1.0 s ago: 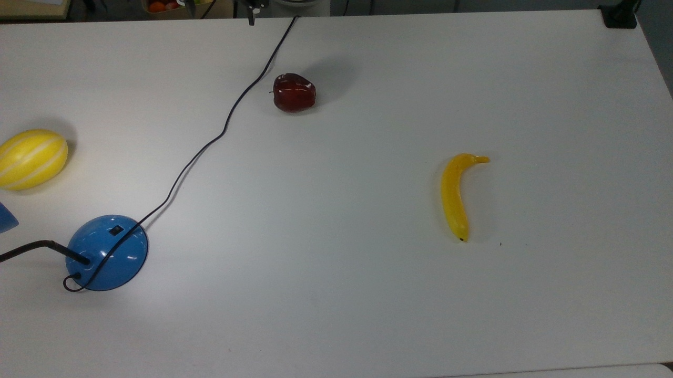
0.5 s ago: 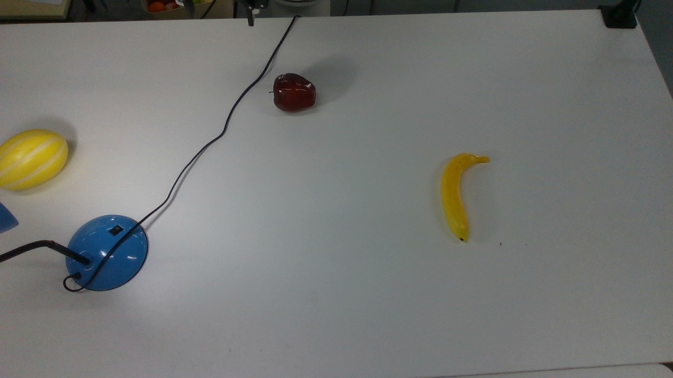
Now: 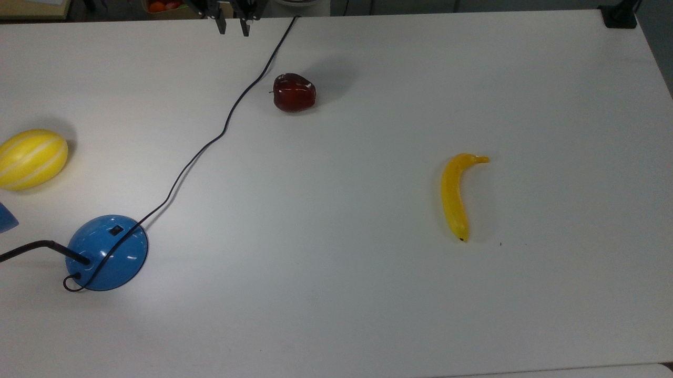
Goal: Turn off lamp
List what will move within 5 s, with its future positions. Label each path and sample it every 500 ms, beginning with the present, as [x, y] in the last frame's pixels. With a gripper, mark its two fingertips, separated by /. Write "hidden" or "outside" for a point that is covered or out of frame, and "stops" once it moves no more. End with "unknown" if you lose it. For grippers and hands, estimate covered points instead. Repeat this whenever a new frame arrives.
gripper: [222, 28]/[245, 30] [210, 68]/[210, 68] [139, 135]/[139, 136] [97, 181]/[98, 181] [98, 216]/[98, 216] [104, 231]/[105, 231] [115, 235]/[116, 235] [117, 236]/[117, 236] [117, 235]/[117, 236] [123, 231]/[123, 232] [127, 228]/[128, 228]

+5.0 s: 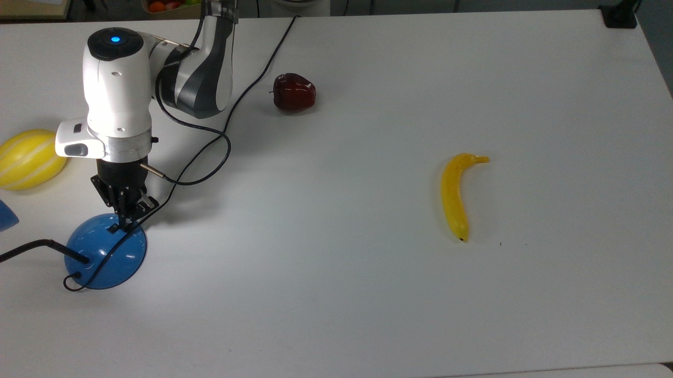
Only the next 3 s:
gripper: [127, 228]/[128, 228] [119, 224]/[119, 224] [101, 218]/[101, 219] [107, 219]/[107, 219] [109, 219]/[109, 220] [134, 204]/[135, 205] [206, 138]/[208, 139]

